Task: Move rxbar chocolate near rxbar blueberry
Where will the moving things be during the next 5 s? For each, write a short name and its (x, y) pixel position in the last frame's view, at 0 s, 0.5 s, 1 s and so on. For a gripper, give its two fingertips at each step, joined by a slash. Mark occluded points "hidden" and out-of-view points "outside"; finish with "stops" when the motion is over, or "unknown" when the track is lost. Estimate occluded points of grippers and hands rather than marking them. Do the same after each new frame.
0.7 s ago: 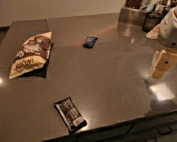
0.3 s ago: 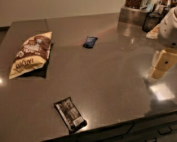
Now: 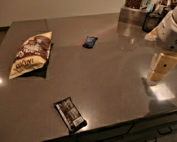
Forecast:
black chocolate rxbar: (71, 115) (71, 115) (71, 115) (71, 115) (71, 115) (71, 115) (71, 115) (71, 115) (71, 115) (71, 113) (76, 104)
robot gripper: (150, 84)/(145, 38) (141, 100)/(135, 49) (123, 113)/(122, 59) (100, 124)/(107, 68) (77, 135)/(92, 78) (70, 135)/(85, 84) (62, 136)/(78, 90) (61, 135)/(77, 96) (61, 130)/(76, 101) (65, 119)/(74, 108) (73, 105)/(78, 99)

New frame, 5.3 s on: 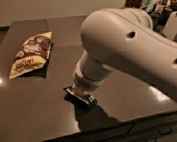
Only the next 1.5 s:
black chocolate rxbar: (81, 96) (82, 82) (82, 67) (81, 75)
robot gripper: (79, 95)/(82, 90) (80, 81)/(84, 77) (81, 66)/(84, 62) (81, 57)/(89, 50)

